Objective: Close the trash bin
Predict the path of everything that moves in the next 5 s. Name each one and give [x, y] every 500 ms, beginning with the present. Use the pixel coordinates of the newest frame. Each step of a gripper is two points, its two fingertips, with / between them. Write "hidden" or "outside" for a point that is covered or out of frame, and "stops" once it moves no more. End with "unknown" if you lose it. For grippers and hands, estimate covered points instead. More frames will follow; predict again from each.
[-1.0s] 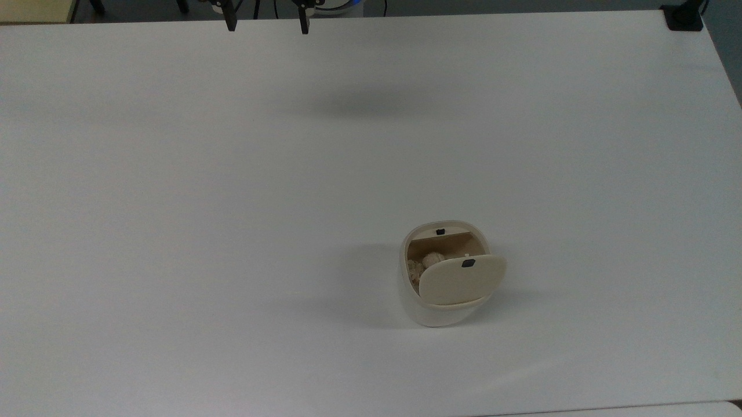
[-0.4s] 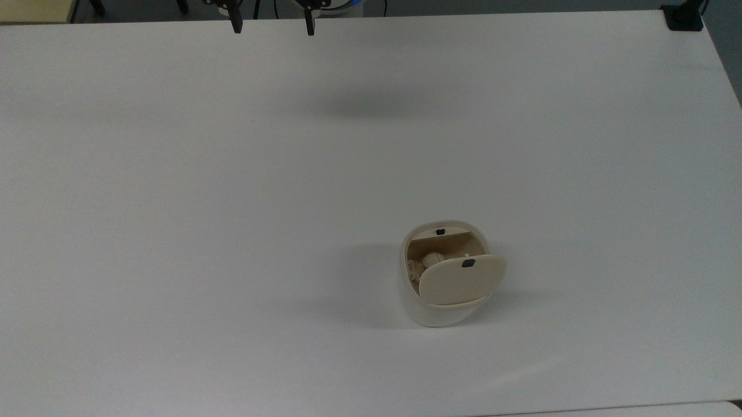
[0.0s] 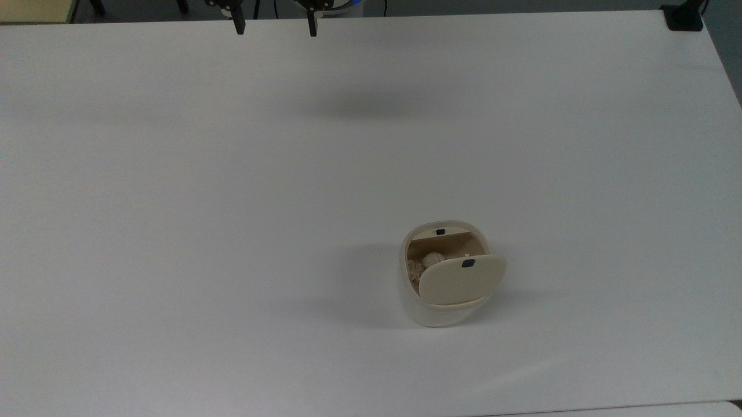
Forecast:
gripper: [245, 32]/[311, 34] [245, 32]/[311, 34] [288, 53]/[345, 57] [378, 127]/[380, 128] [435, 188]/[435, 189] [463, 235]/[464, 235] [469, 260]/[469, 260] [470, 276]/[470, 276] [477, 272]/[478, 272] [468, 263]/[469, 263] [466, 262]/[467, 262]

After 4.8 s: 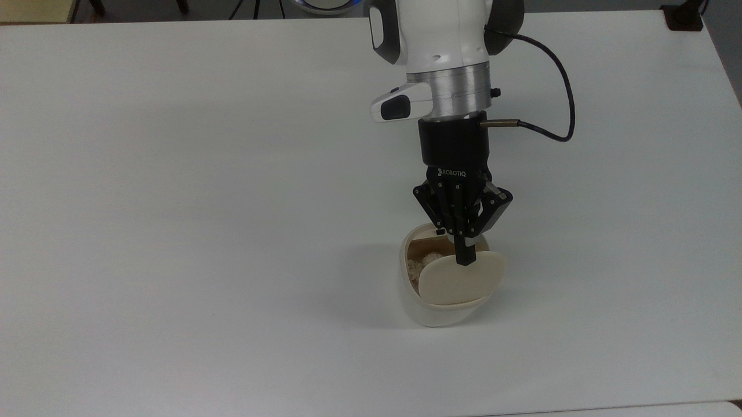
gripper: [467, 262]/[467, 262] [462, 263]/[463, 263] [439, 250]/[440, 250] [428, 244]/[429, 244] [430, 237]/[430, 237] [427, 235]/[427, 236] [427, 236]/[428, 236] [414, 227]/[418, 228] [365, 130]/[414, 152] [328, 37]/[377, 66] outside

